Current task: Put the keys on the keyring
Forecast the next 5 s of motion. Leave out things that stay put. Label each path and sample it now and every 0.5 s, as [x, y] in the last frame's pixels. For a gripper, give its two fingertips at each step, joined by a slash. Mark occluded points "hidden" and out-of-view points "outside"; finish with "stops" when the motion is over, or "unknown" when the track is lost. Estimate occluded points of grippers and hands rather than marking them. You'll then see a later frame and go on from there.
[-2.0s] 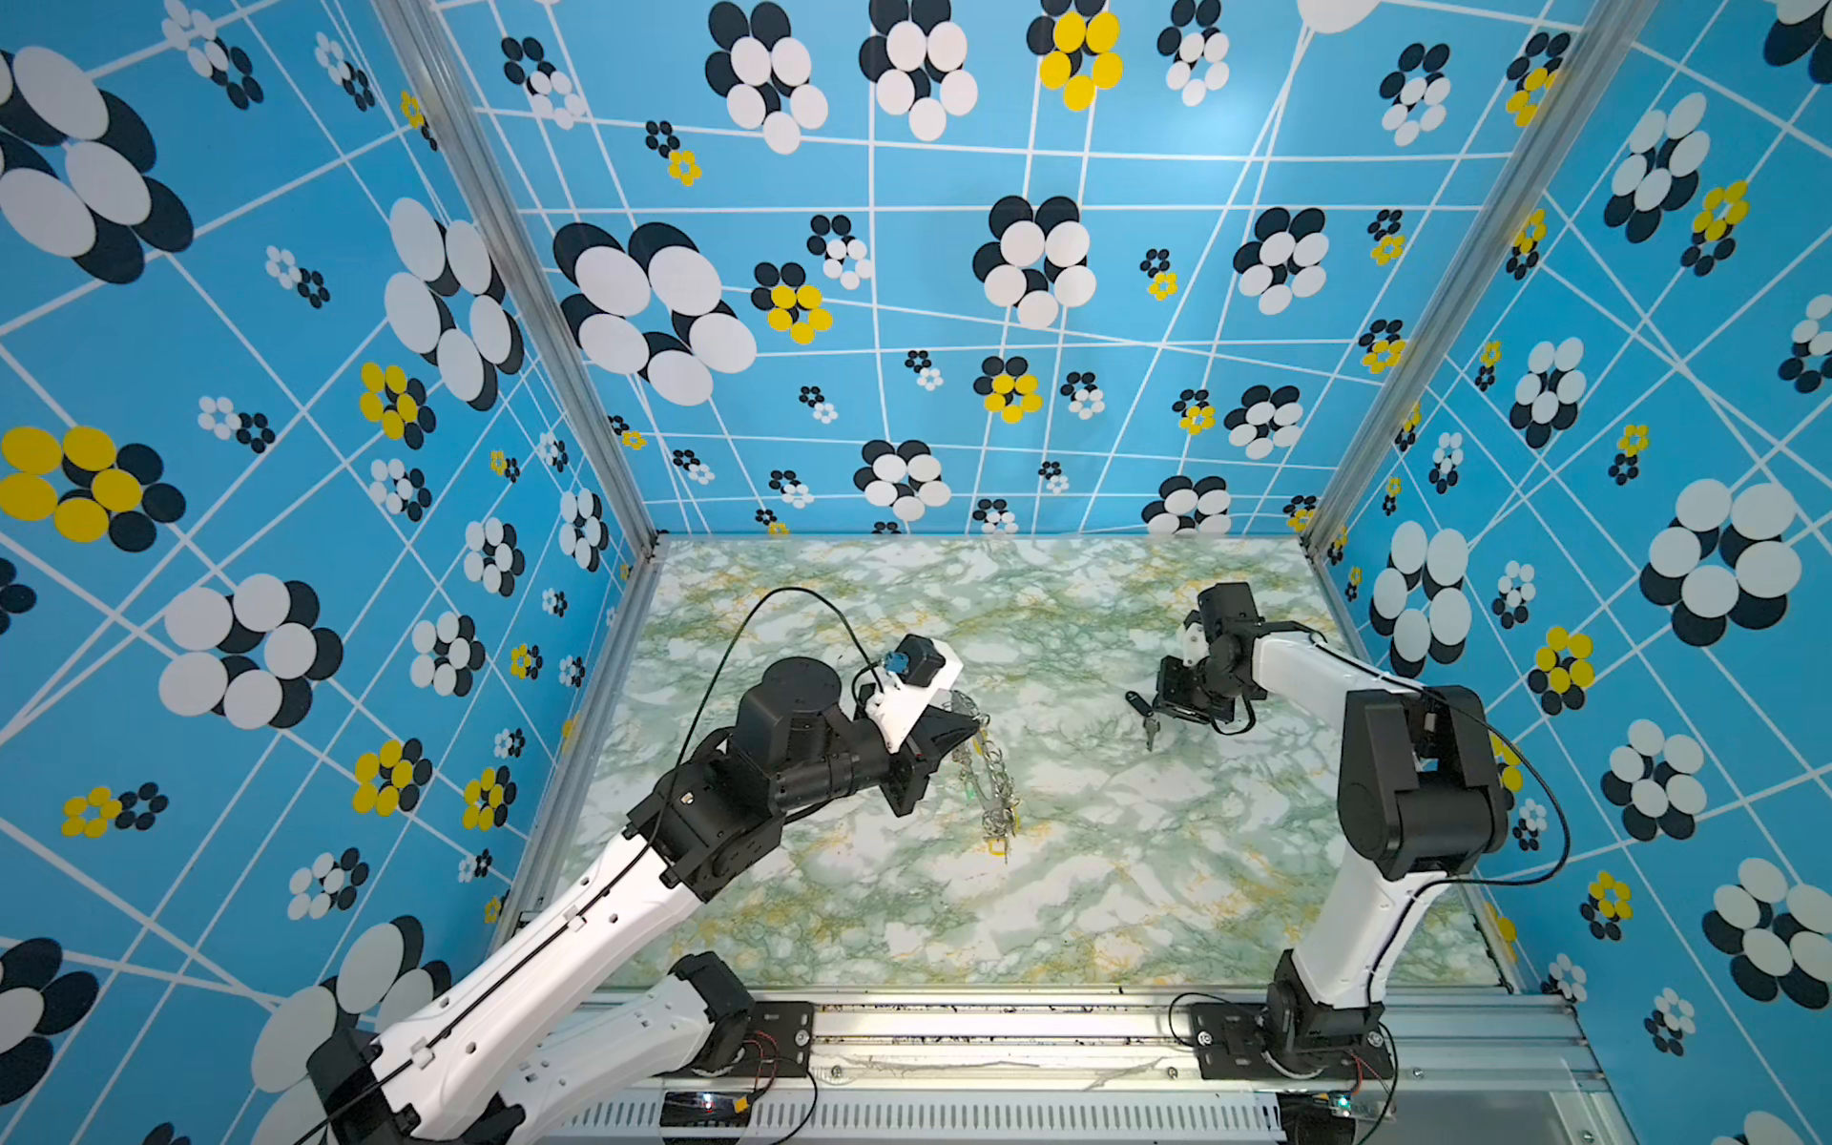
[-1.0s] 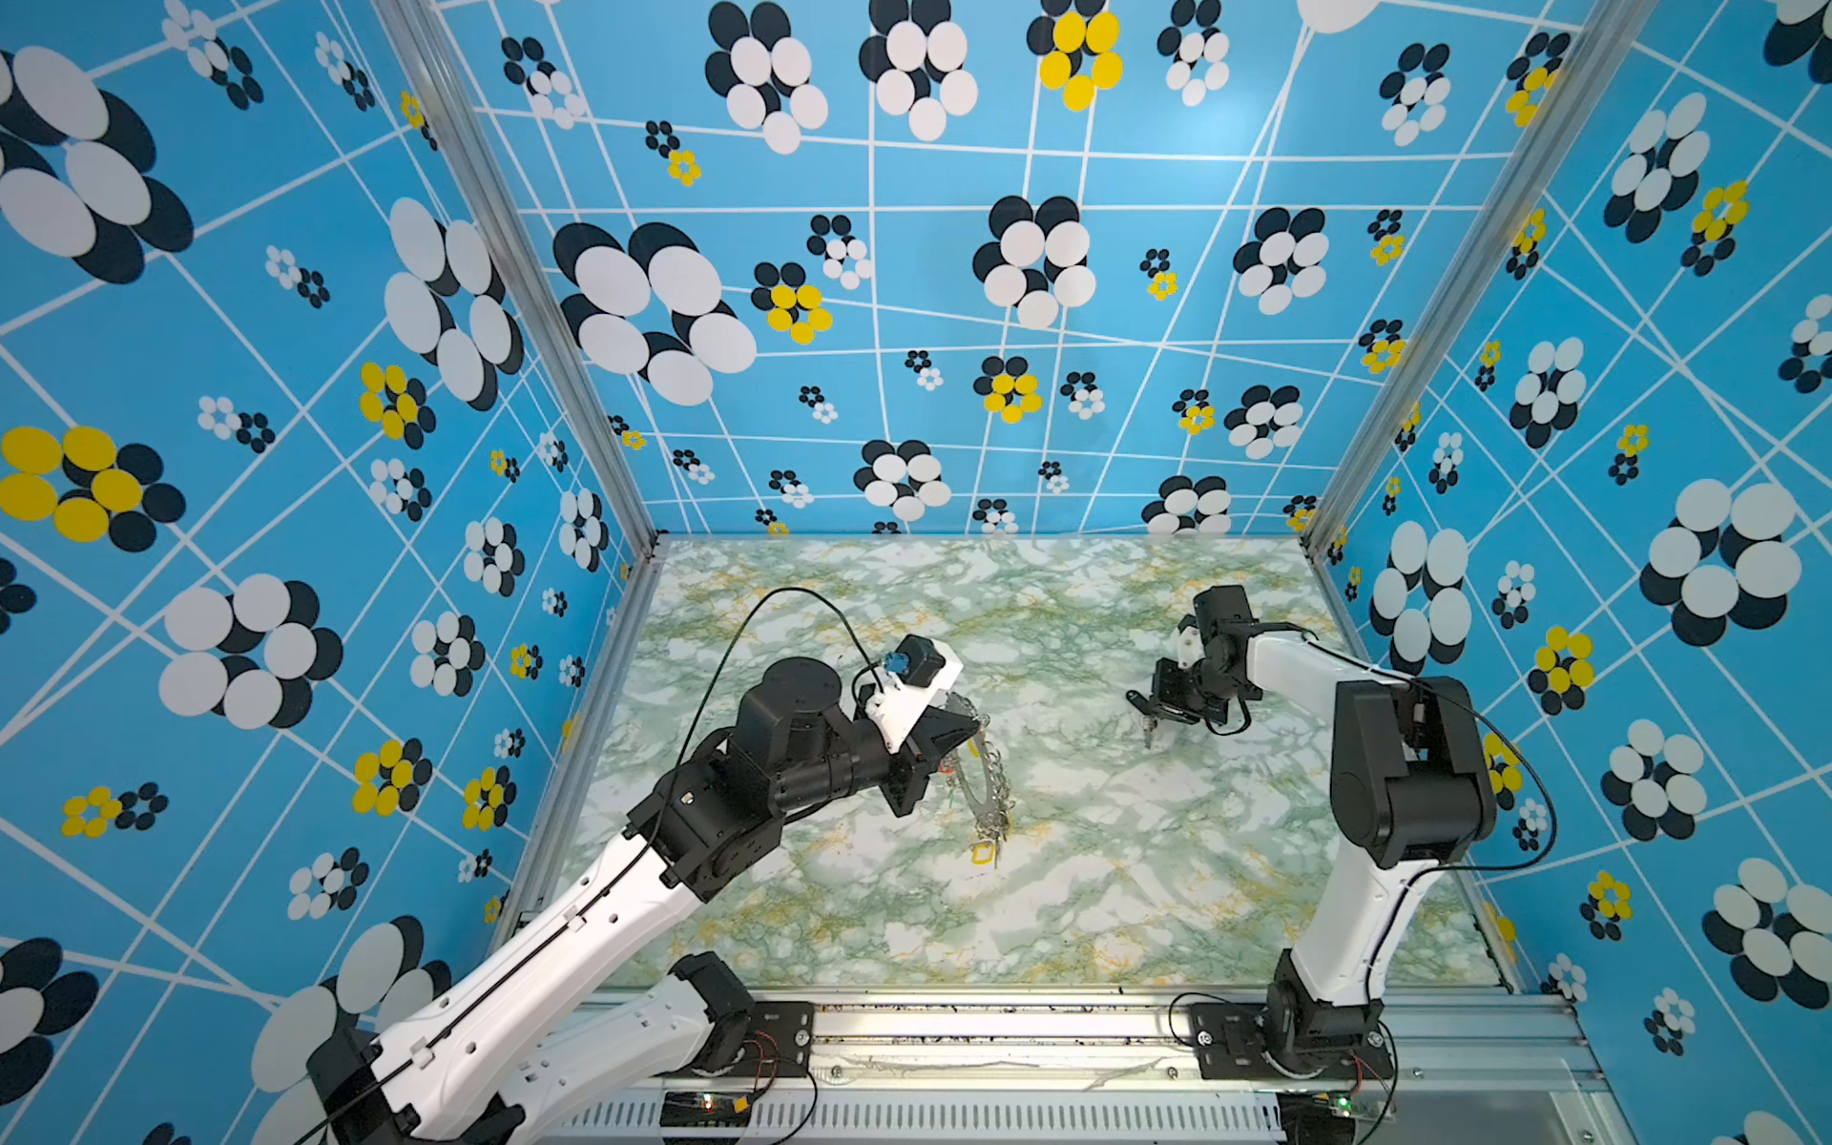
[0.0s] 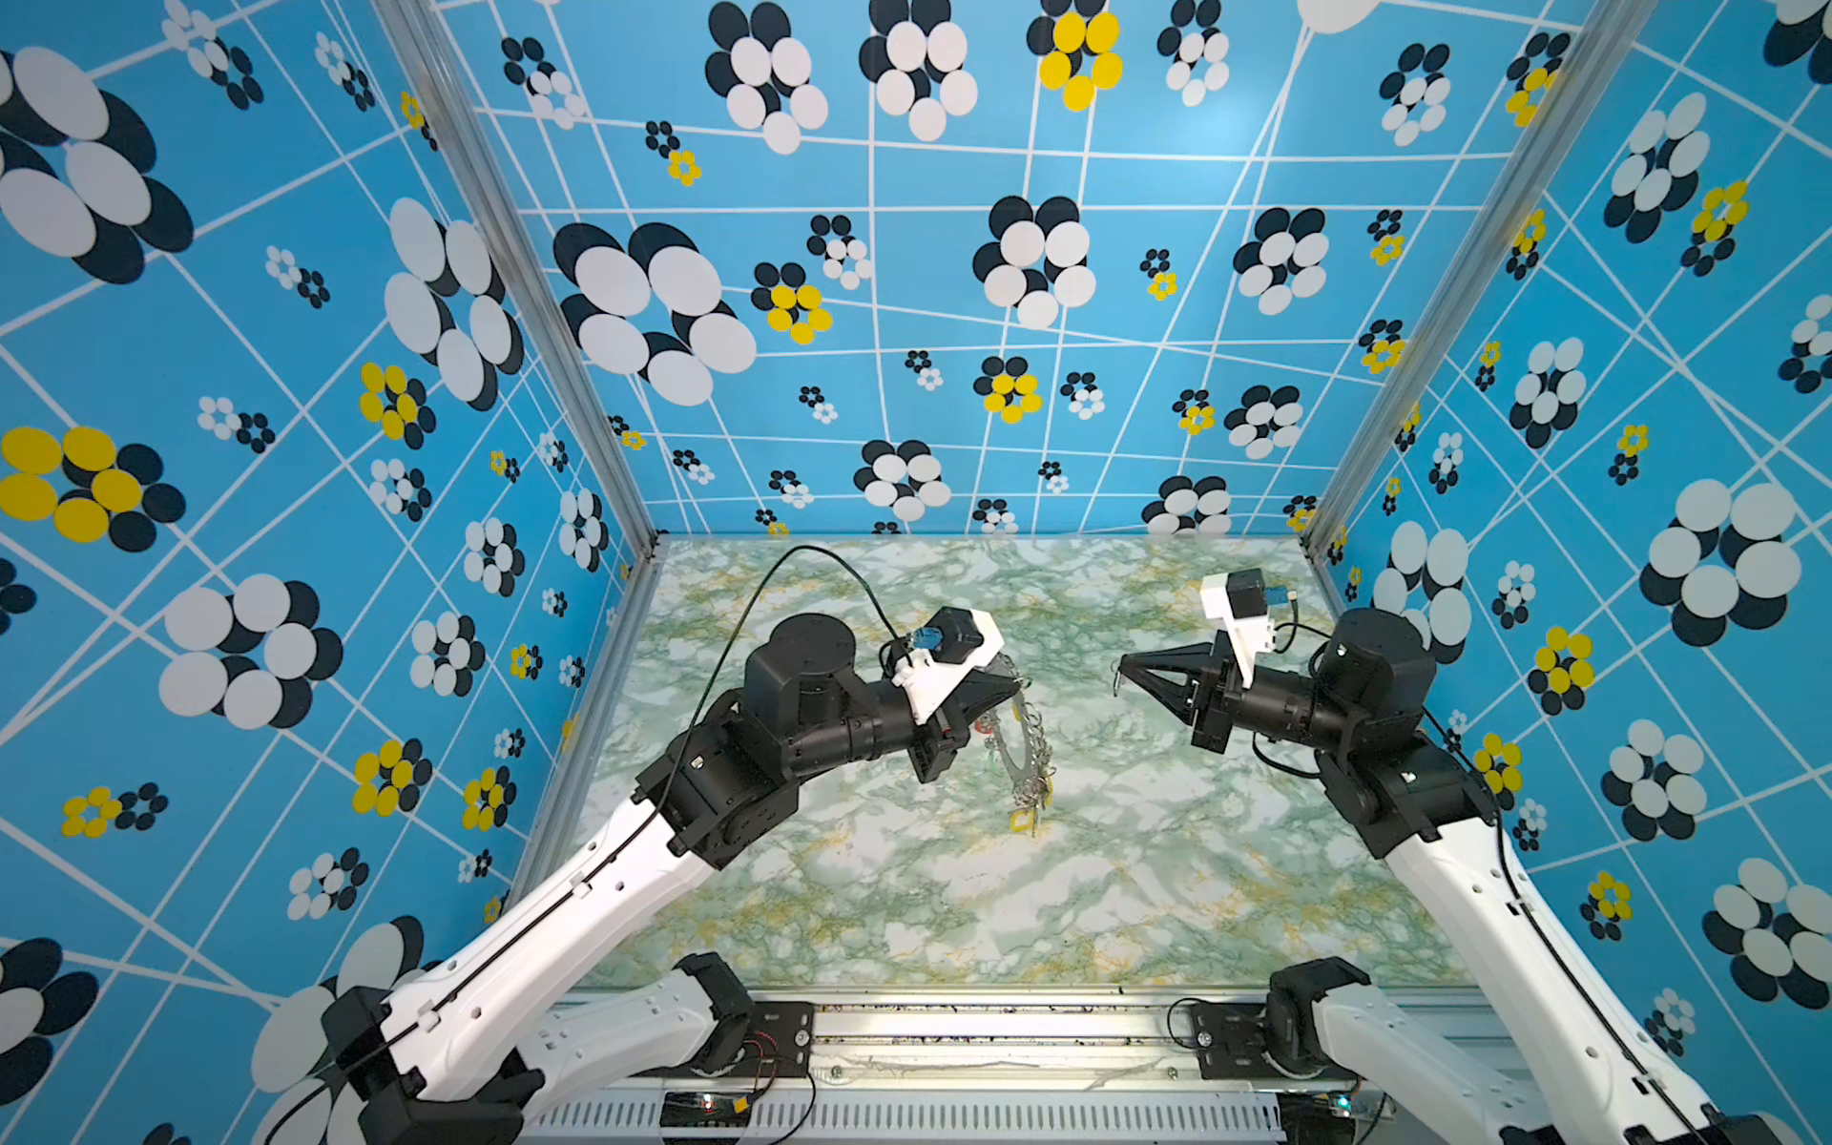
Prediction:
large metal keyring with tagged keys: [1022, 744] [1059, 761] [1085, 746] [1085, 759] [1091, 744] [1099, 750] [1092, 754] [1086, 758] [1097, 759] stops
key with black tag: [1116, 684] [1122, 730] [1124, 730] [1122, 727] [1119, 718] [1122, 716] [1121, 716] [1119, 716] [1122, 728] stops
robot's left gripper: [1016, 687]/[1016, 688] [1059, 705]/[1059, 706] [1089, 694]/[1089, 695] [1096, 698]/[1096, 699] [1096, 699]/[1096, 699] [1096, 699]/[1096, 700] [1097, 704]/[1097, 705] stops
robot's right gripper: [1122, 664]/[1122, 664] [1132, 703]/[1132, 703] [1133, 715]/[1133, 715] [1136, 708]/[1136, 708] [1133, 701]/[1133, 701] [1131, 698]/[1131, 698] [1130, 696]/[1130, 696] [1128, 696]/[1128, 696] stops

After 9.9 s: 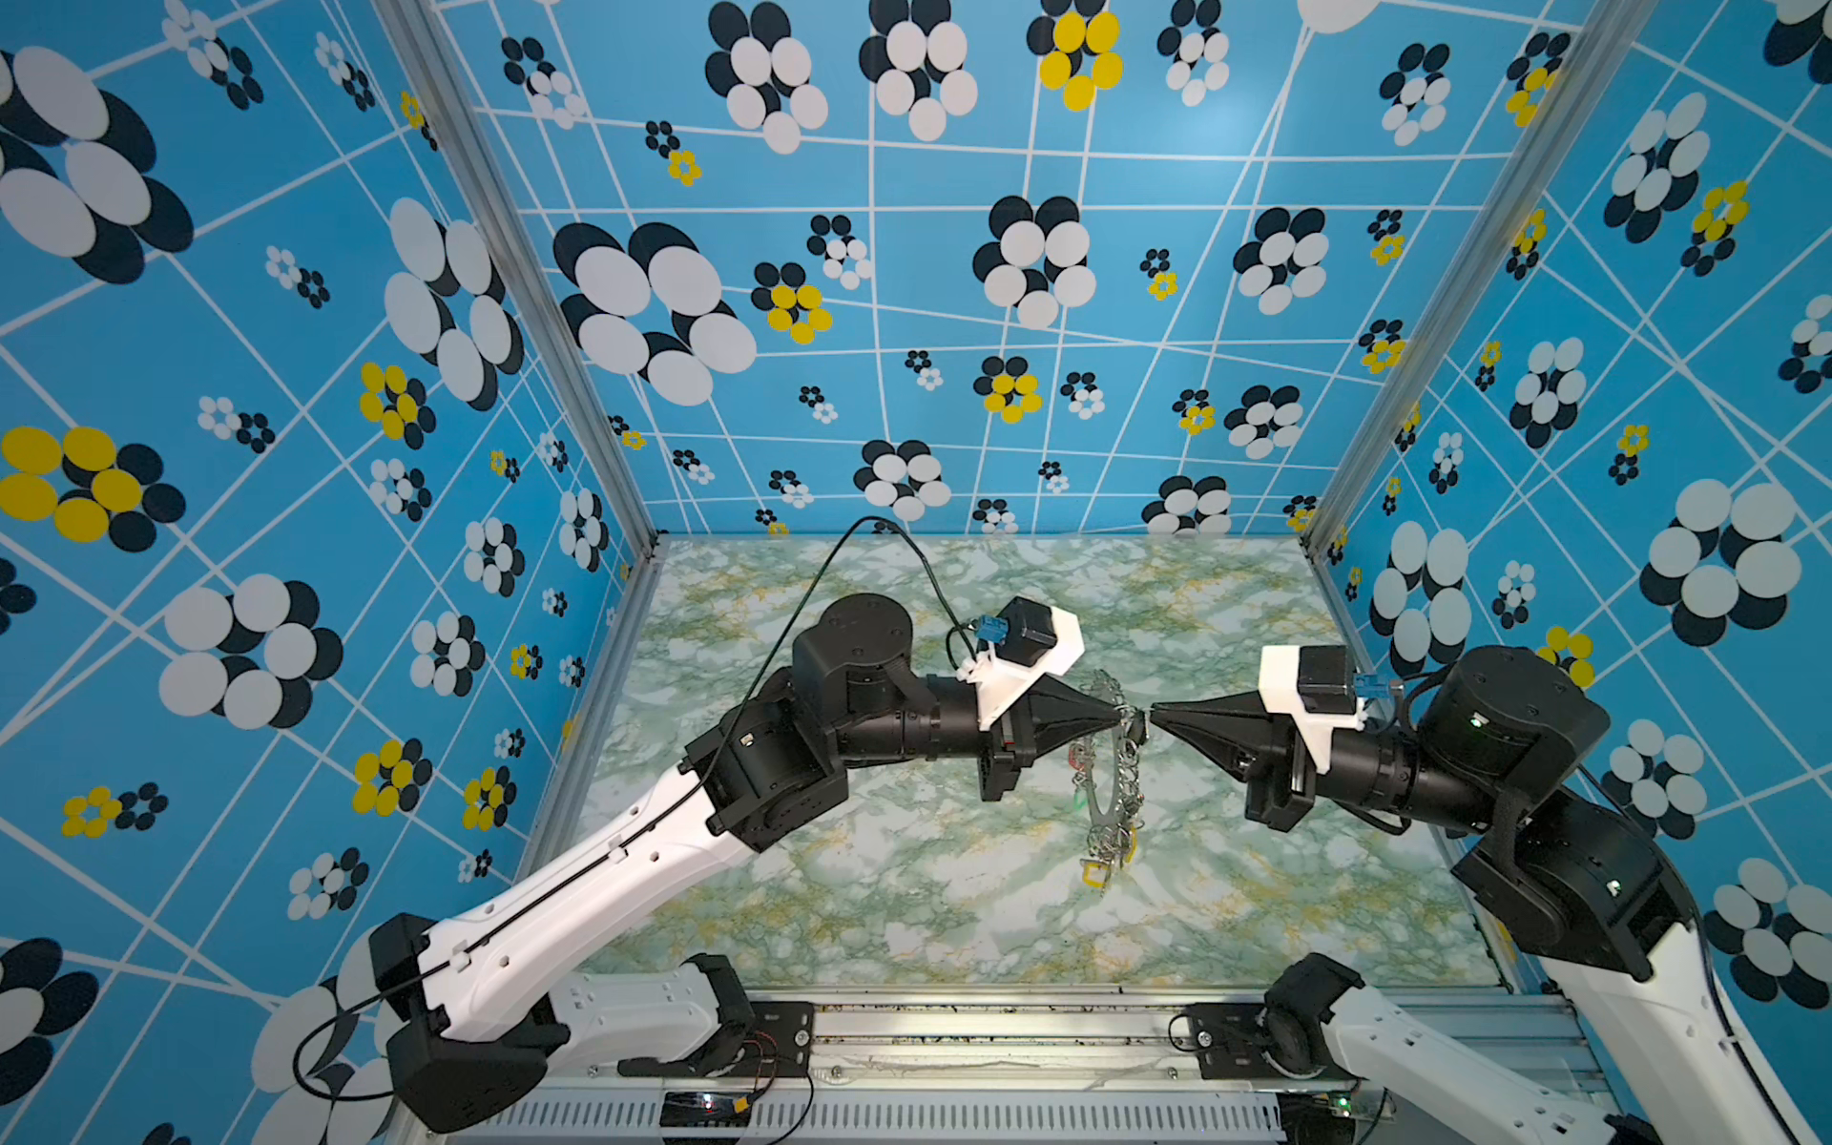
robot's right gripper: [1140, 740]/[1146, 706] [1134, 729]/[1138, 712] [1135, 716]/[1135, 716] [1135, 715]/[1135, 715] [1135, 712]/[1135, 712] [1136, 710]/[1136, 710] [1132, 712]/[1132, 712] [1166, 713]/[1166, 713] stops

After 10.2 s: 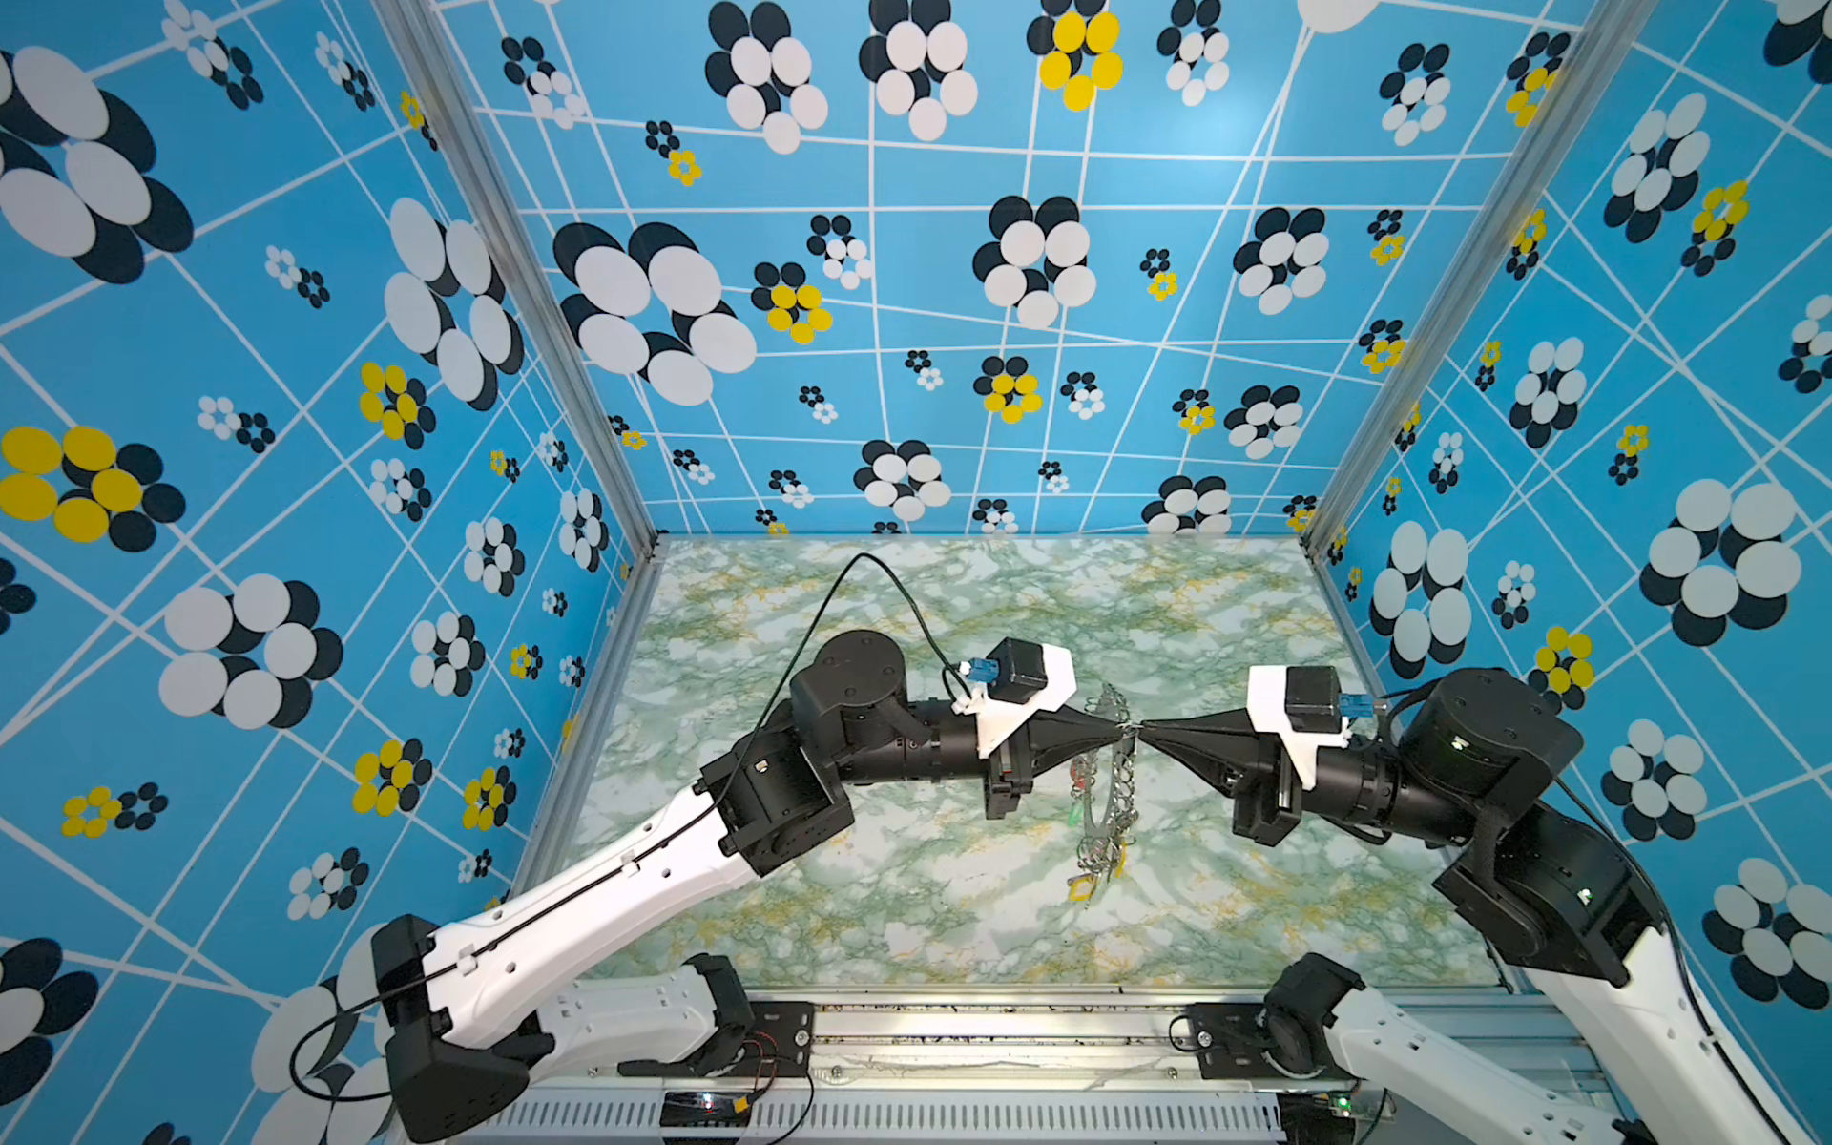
large metal keyring with tagged keys: [1105, 784] [1107, 784] [1108, 782] [1110, 784] [1110, 784] [1108, 784] [1108, 781] [1105, 779] [1104, 793] [1103, 811] [1102, 829]
key with black tag: [1125, 747] [1127, 747] [1133, 749] [1136, 752] [1137, 753] [1139, 756] [1142, 756] [1131, 756] [1127, 766] [1126, 780] [1125, 793]
robot's right gripper: [1137, 729]/[1137, 729] [1139, 730]/[1139, 730] [1140, 731]/[1140, 731] [1141, 730]/[1141, 730] [1144, 729]/[1144, 729] [1143, 732]/[1143, 732] [1143, 735]/[1143, 735] [1139, 738]/[1139, 738] [1128, 744]/[1129, 737] [1158, 762]/[1164, 729] [1149, 760]/[1151, 739]

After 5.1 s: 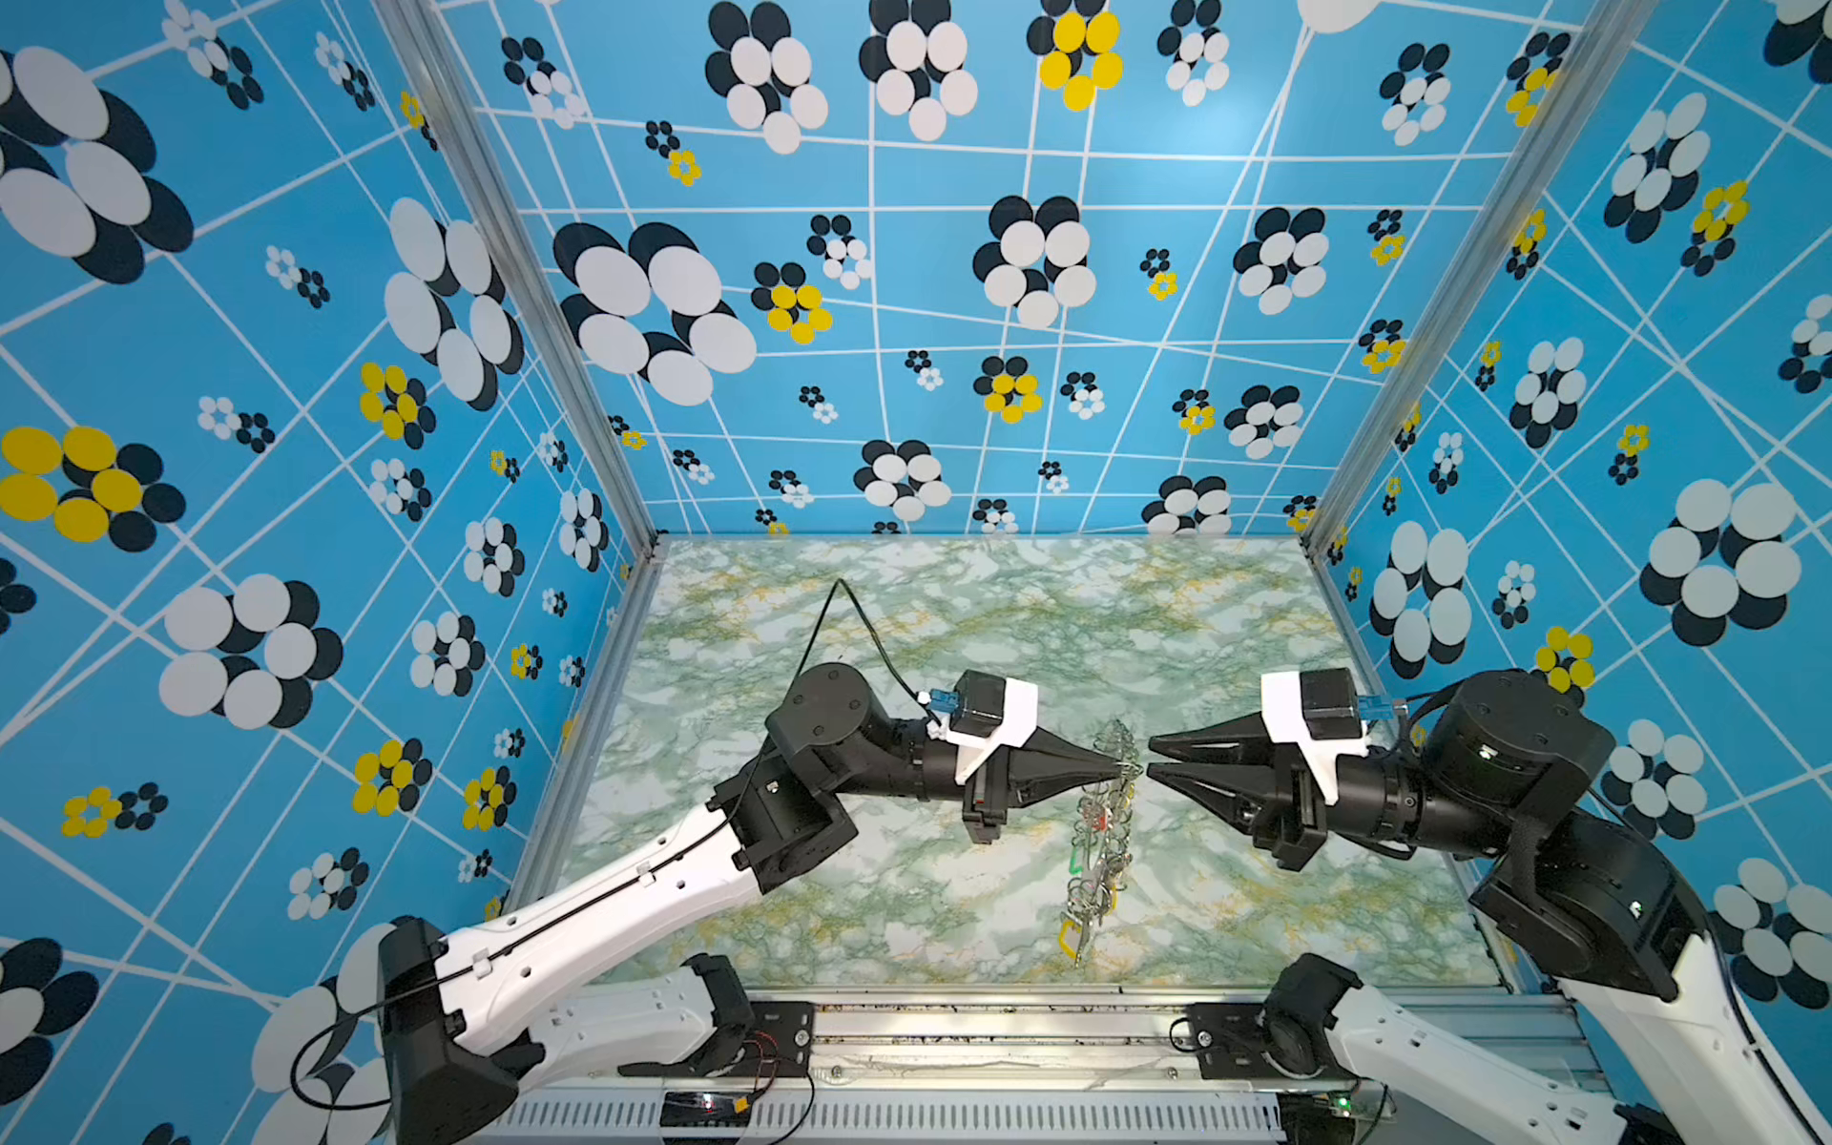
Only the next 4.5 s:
robot's left gripper: [1117, 768]/[1117, 769] [1117, 765]/[1117, 765] [1117, 765]/[1117, 765] [1114, 753]/[1116, 768] [1096, 736]/[1104, 779] [1094, 728]/[1107, 782] [1100, 740]/[1107, 768] [1102, 755]/[1105, 768] [1105, 765]/[1105, 766] [1103, 749]/[1103, 749]
robot's right gripper: [1148, 767]/[1150, 745] [1134, 777]/[1134, 757] [1129, 768]/[1129, 768] [1125, 770]/[1125, 770] [1118, 772]/[1118, 772] [1114, 778]/[1114, 778] [1113, 776]/[1113, 776] [1113, 775]/[1113, 775] [1114, 773]/[1114, 773] [1128, 784]/[1131, 752]

